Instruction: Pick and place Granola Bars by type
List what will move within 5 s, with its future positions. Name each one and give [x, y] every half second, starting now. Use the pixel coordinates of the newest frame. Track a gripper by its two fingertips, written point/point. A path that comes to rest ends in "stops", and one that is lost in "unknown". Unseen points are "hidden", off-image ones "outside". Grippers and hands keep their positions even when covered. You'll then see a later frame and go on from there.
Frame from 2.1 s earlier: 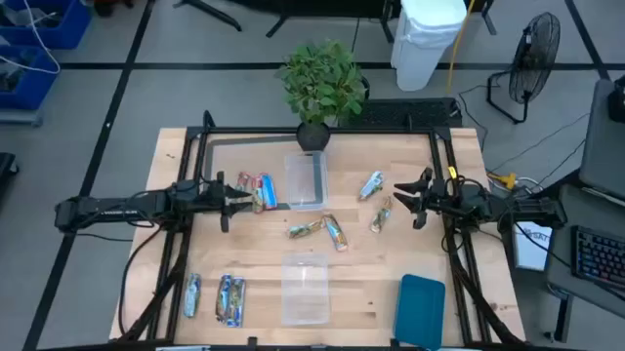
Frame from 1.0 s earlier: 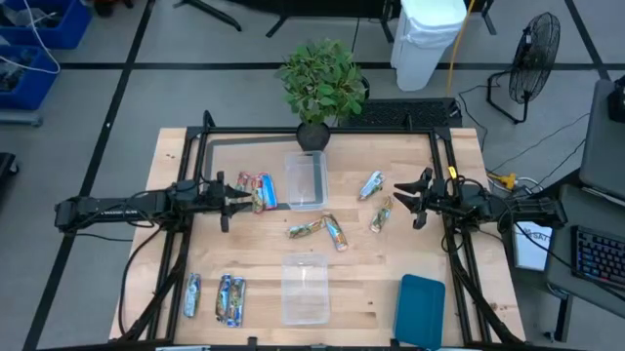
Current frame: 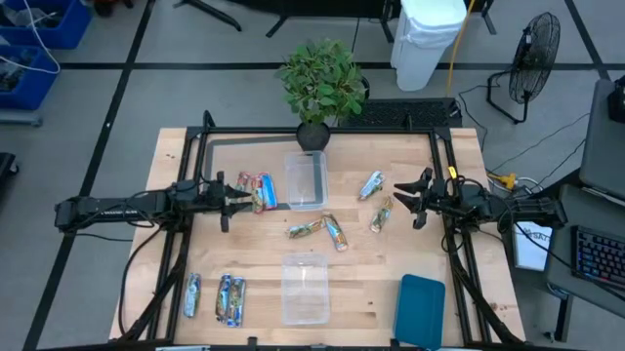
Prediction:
robot's right gripper: [394, 193]/[396, 186] [394, 193]/[396, 186] [394, 193]/[396, 186] [394, 193]/[396, 186] [395, 192]/[396, 185] [399, 183]/[401, 177] [385, 179]/[388, 173] [380, 196]/[383, 190] [382, 199]/[388, 193] [382, 201]/[392, 194] [381, 204]/[389, 199]

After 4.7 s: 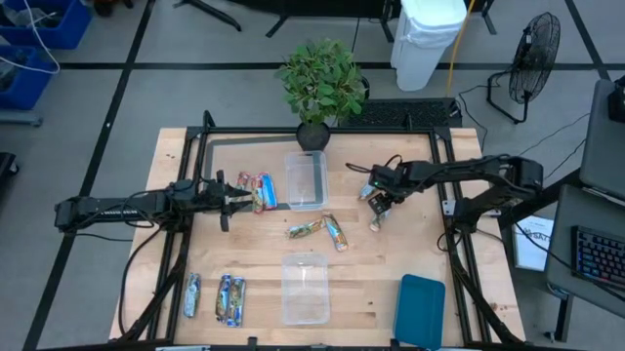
green granola bar: [381, 214] [380, 216] [380, 214] [382, 223] [392, 254] [406, 300] [414, 318] [412, 310] [404, 299] [398, 292] [391, 283]
teal tray: [420, 311] [420, 311] [420, 311] [420, 311] [420, 311] [420, 311] [420, 311] [420, 311] [416, 305] [413, 296] [405, 288]
robot's right gripper: [381, 202]/[391, 195] [382, 204]/[388, 201] [381, 202]/[381, 202] [375, 197]/[375, 197] [384, 233]/[384, 233] [402, 286]/[402, 286] [407, 308]/[407, 308] [408, 295]/[408, 295] [399, 284]/[399, 284] [389, 275]/[389, 275] [383, 265]/[383, 265]

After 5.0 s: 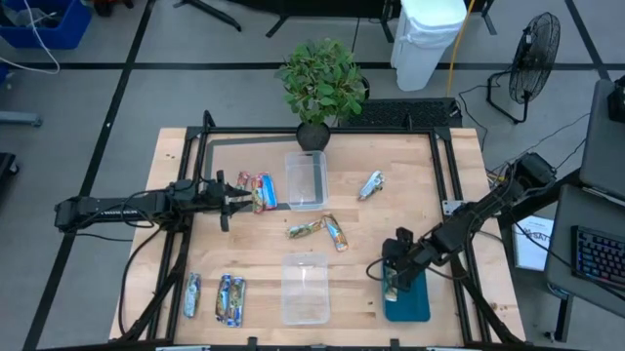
robot's right gripper: [383, 265]/[383, 265] [382, 258]/[382, 258] [380, 262]/[380, 262] [380, 264]/[380, 261] [379, 269]/[380, 263] [380, 273]/[379, 267] [372, 227]/[373, 220] [370, 178]/[374, 170] [370, 186]/[374, 172] [361, 198]/[363, 185] [360, 201]/[362, 188]

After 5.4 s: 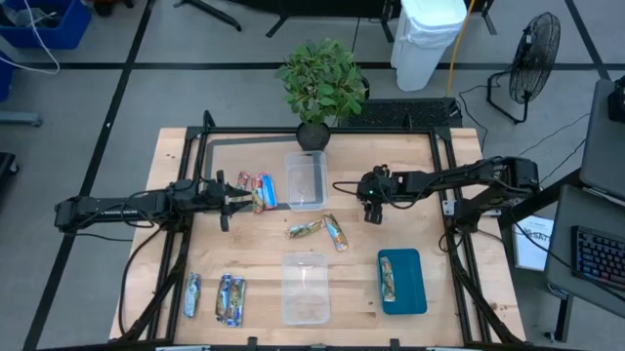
light blue granola bar: hidden hidden hidden hidden [368, 197] [372, 224] [378, 250] [383, 248] [390, 256] [399, 242] [407, 198]
robot's right gripper: [360, 201]/[362, 188] [361, 197]/[361, 192] [362, 195]/[362, 195] [359, 193]/[359, 193] [364, 200]/[364, 200] [373, 228]/[373, 228] [384, 251]/[384, 251] [396, 250]/[396, 250] [397, 253]/[397, 253] [409, 243]/[409, 243] [418, 197]/[418, 197]

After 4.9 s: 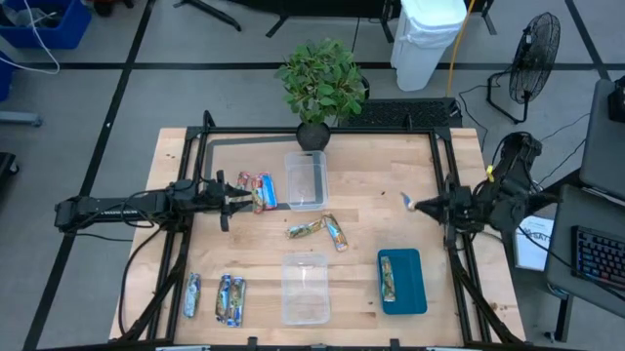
light blue granola bar: [407, 202] [408, 187] [407, 190] [398, 205] [389, 216] [391, 240] [399, 267] [402, 278] [400, 282] [399, 285] [399, 287]
robot's right gripper: [417, 203]/[417, 203] [422, 185]/[422, 185] [421, 195]/[421, 195] [415, 203]/[415, 203] [392, 207]/[392, 207] [392, 229]/[392, 229] [397, 262]/[397, 262] [399, 271]/[399, 271] [396, 269]/[396, 269] [388, 268]/[387, 259] [366, 228]/[365, 217]

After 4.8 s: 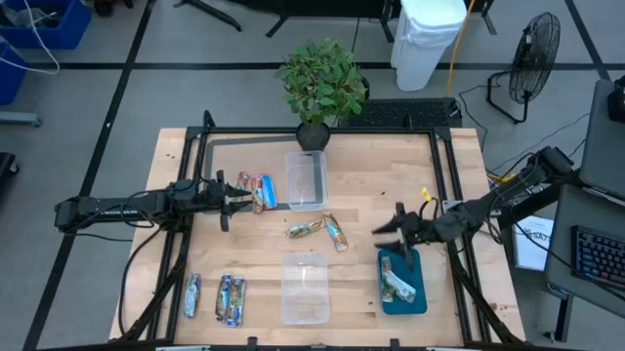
blue and orange granola bar: [335, 232] [335, 232] [335, 232] [335, 232] [334, 232] [340, 236] [348, 241] [367, 257] [375, 263] [384, 253] [397, 240]
robot's right gripper: [373, 244]/[372, 233] [349, 222]/[350, 210] [333, 230]/[335, 219] [329, 230]/[332, 220] [329, 232]/[331, 225] [331, 228]/[331, 228] [337, 231]/[337, 231] [365, 255]/[365, 255] [378, 266]/[378, 266] [381, 249]/[381, 248] [397, 237]/[397, 237]

